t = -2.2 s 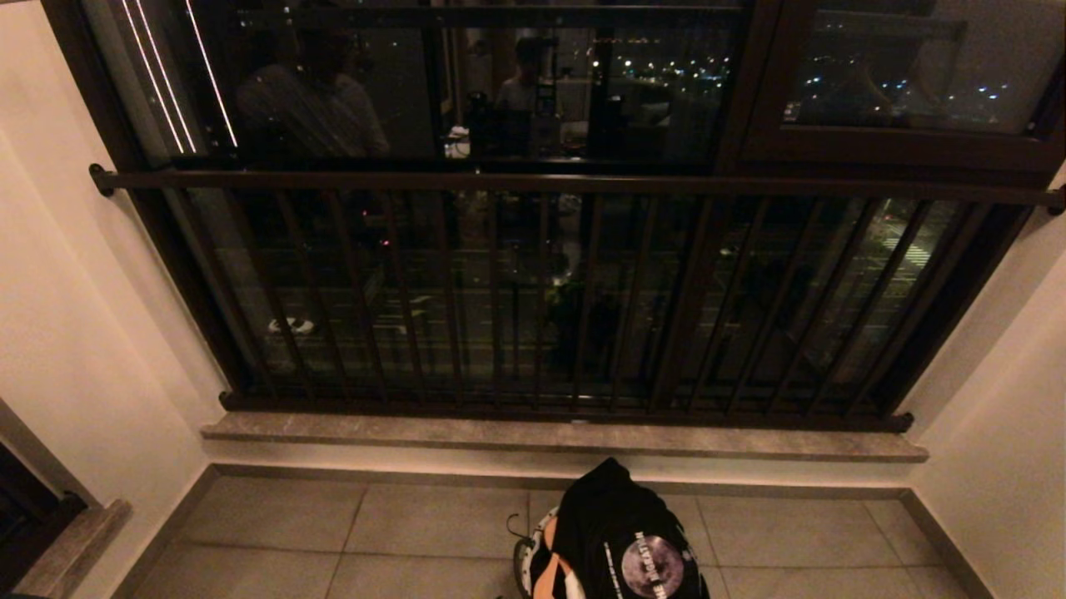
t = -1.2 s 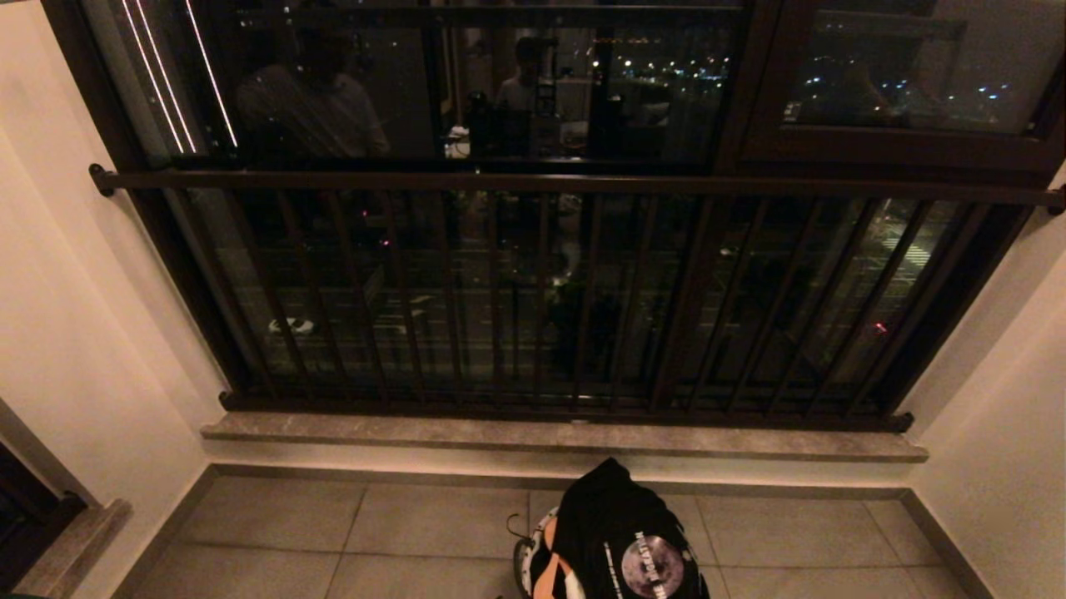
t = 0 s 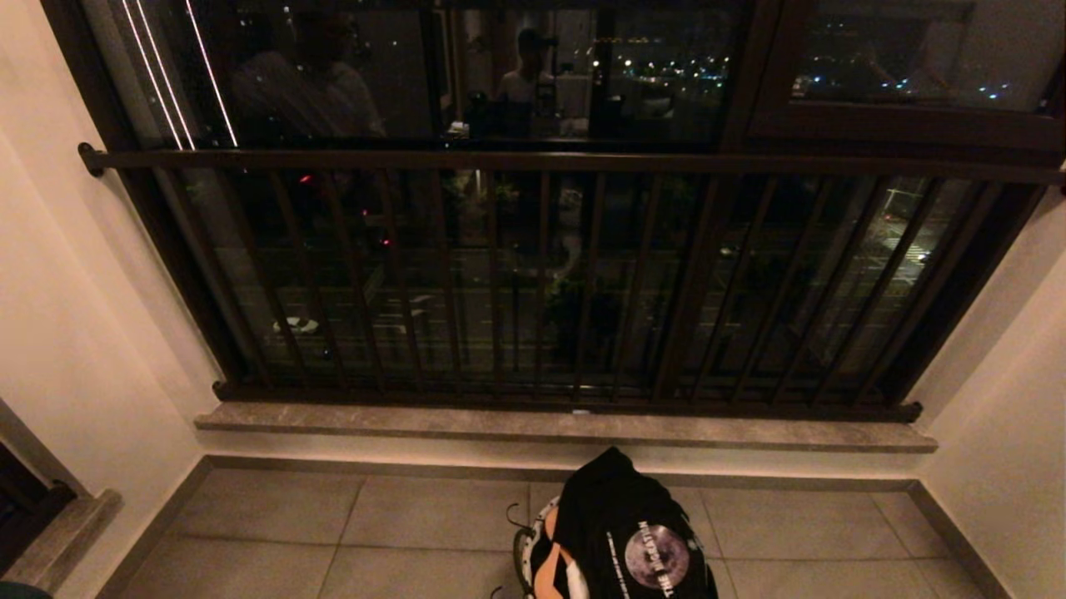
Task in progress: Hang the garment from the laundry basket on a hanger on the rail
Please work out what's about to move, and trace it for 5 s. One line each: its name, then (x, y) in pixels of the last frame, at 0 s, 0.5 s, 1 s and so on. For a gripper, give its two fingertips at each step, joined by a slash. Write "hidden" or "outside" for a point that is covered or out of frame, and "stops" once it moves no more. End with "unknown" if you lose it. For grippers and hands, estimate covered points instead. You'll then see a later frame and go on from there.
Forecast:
black printed T-shirt: (635, 537) (640, 528) (646, 517) (654, 505) (662, 493) (671, 480) (681, 478) (704, 485) (730, 495) (756, 505) (769, 507)
wooden hanger: (563, 579) (563, 569) (563, 559) (564, 542) (566, 525) (566, 510) (578, 509) (599, 524) (624, 545) (648, 565) (657, 569)

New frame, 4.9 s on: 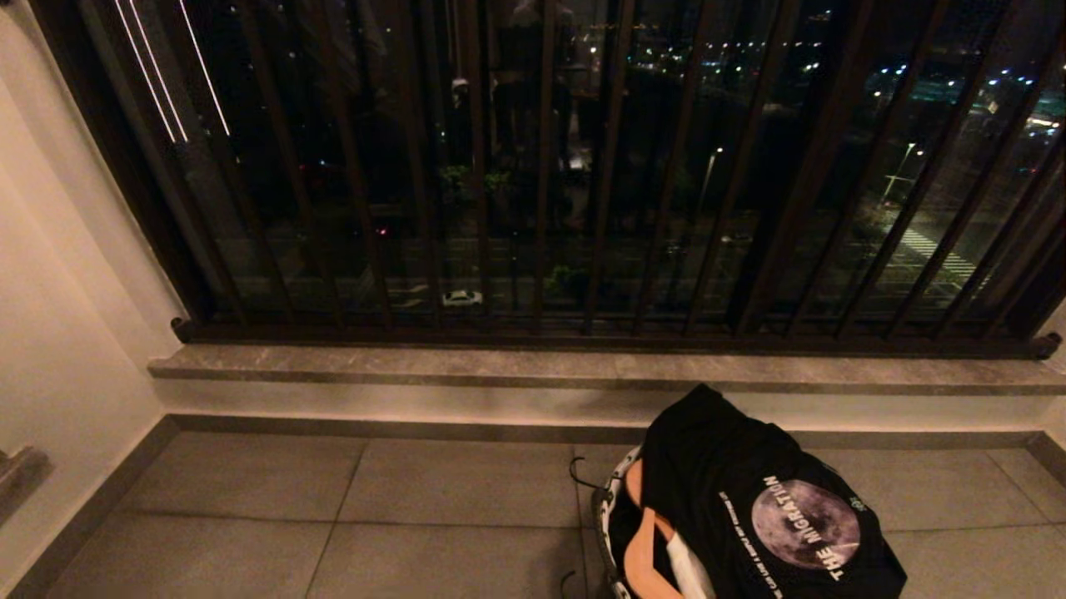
black printed T-shirt: (768, 509) (779, 497) (789, 489) (803, 480) (817, 472) (826, 466) stops
wooden hanger: (656, 571) (660, 560) (666, 552) (674, 546) (681, 540) stops
black robot gripper: outside outside outside outside outside outside outside (720, 589)/(748, 525) (685, 589)/(719, 522) (672, 580)/(706, 522) (673, 562)/(699, 531)

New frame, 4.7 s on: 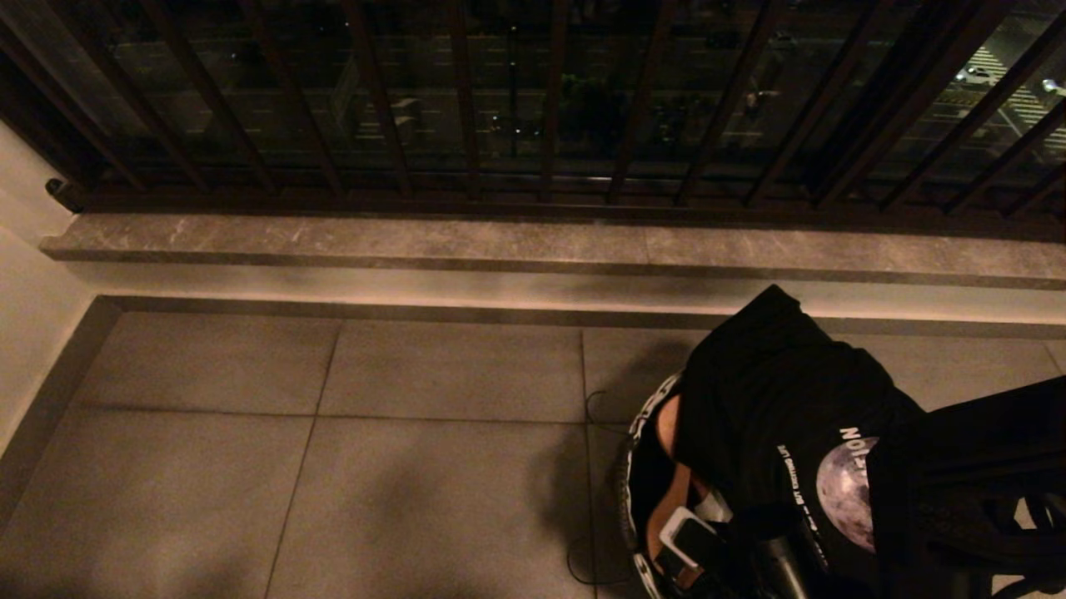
black printed T-shirt: (826, 466) (826, 466) (854, 446) (885, 440) (916, 463) (924, 472) (924, 475) (924, 479) (923, 483) (921, 493) (919, 504)
wooden hanger: (685, 536) (681, 533) (733, 472) (770, 429) hidden hidden hidden hidden hidden hidden hidden
black robot gripper: (670, 574)/(705, 524) (676, 552)/(694, 537) (730, 515)/(745, 501) (768, 489)/(783, 474) outside outside outside outside outside outside outside

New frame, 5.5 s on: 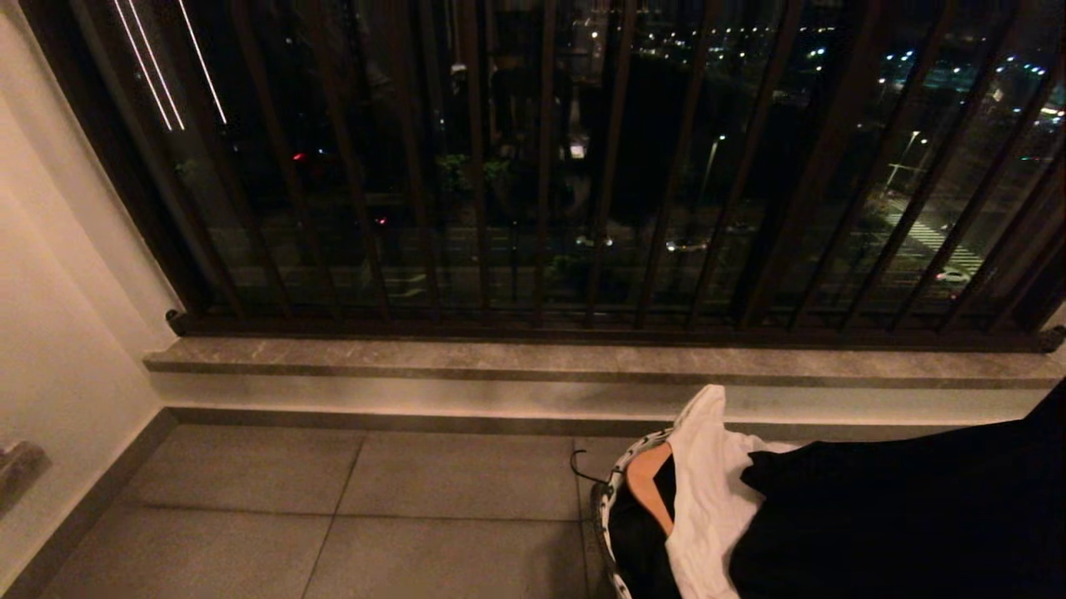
black printed T-shirt: (916, 516) (922, 533) (945, 539) (979, 539) (1002, 536) (1007, 528) (1013, 524) (1012, 523) (996, 506) (994, 496) (957, 443)

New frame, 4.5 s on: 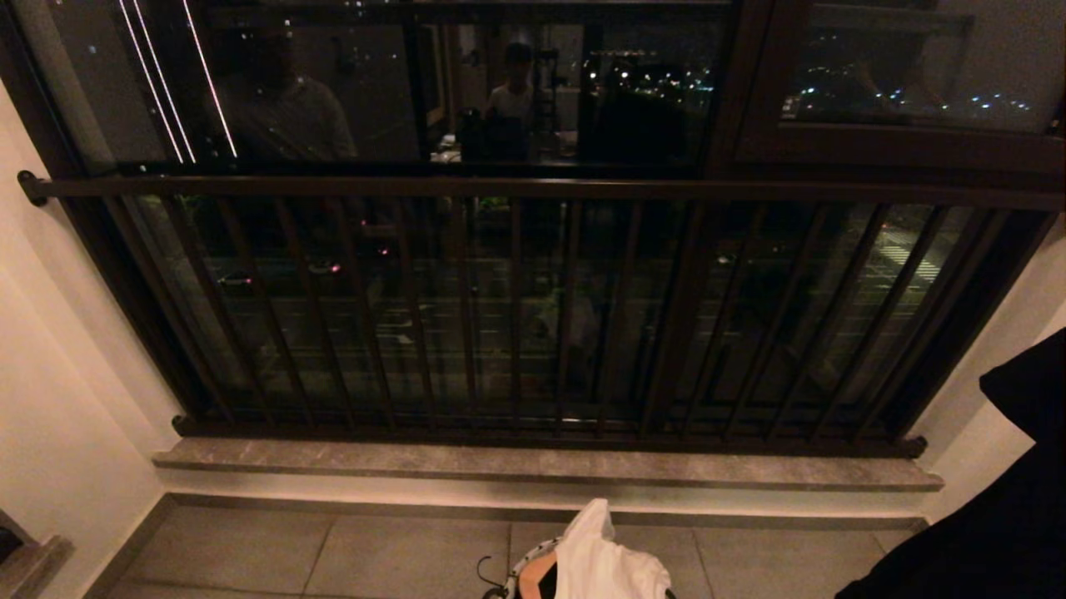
black printed T-shirt: (996, 499) (960, 446) (924, 393) (893, 358) (897, 348) (917, 332) (908, 329) (885, 333) (878, 340) (868, 348) (866, 368)
wooden hanger: hidden hidden hidden (1040, 75) (1035, 72) (1038, 57) (1038, 69) (1025, 107) (1007, 127) (987, 143) (978, 151)
black robot gripper: outside outside outside (1028, 188)/(1036, 177) (1013, 172)/(1024, 162) (1016, 142)/(1027, 132) (1004, 128)/(1018, 120) (990, 125)/(980, 130) (972, 132)/(952, 139) (955, 148)/(934, 153) (959, 148)/(932, 154)

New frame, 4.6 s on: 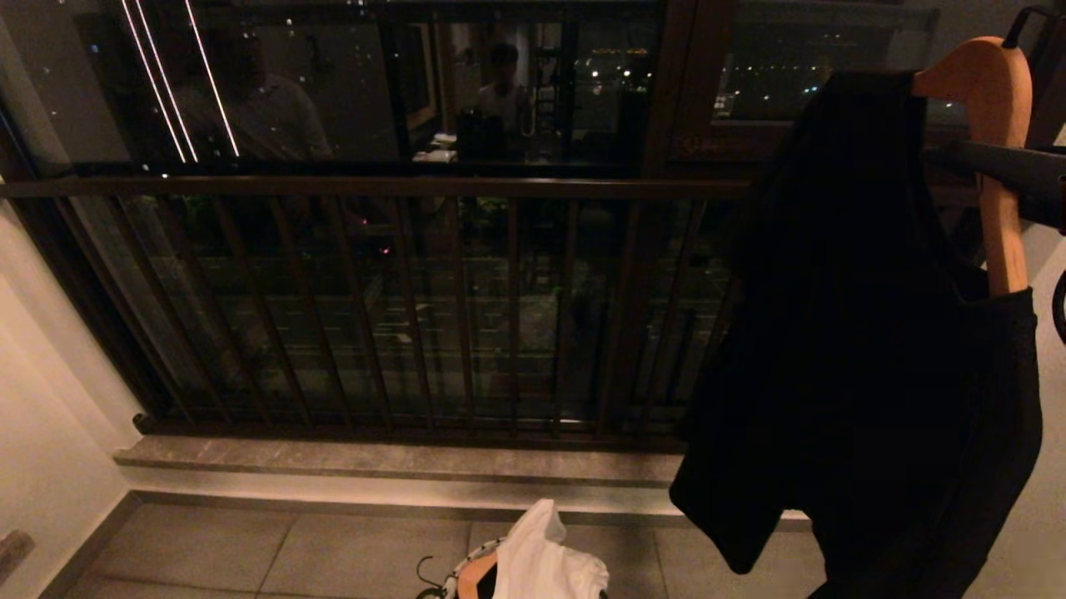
black printed T-shirt: (866, 349) (866, 373) (866, 396) (860, 399) (852, 399) (848, 400) (857, 404) (865, 407) (849, 399) (864, 406) (864, 406)
wooden hanger: (983, 146) (976, 153) (970, 159) (969, 160) (969, 160) (971, 159) (979, 158) (985, 157) (974, 166) (986, 159) (985, 161)

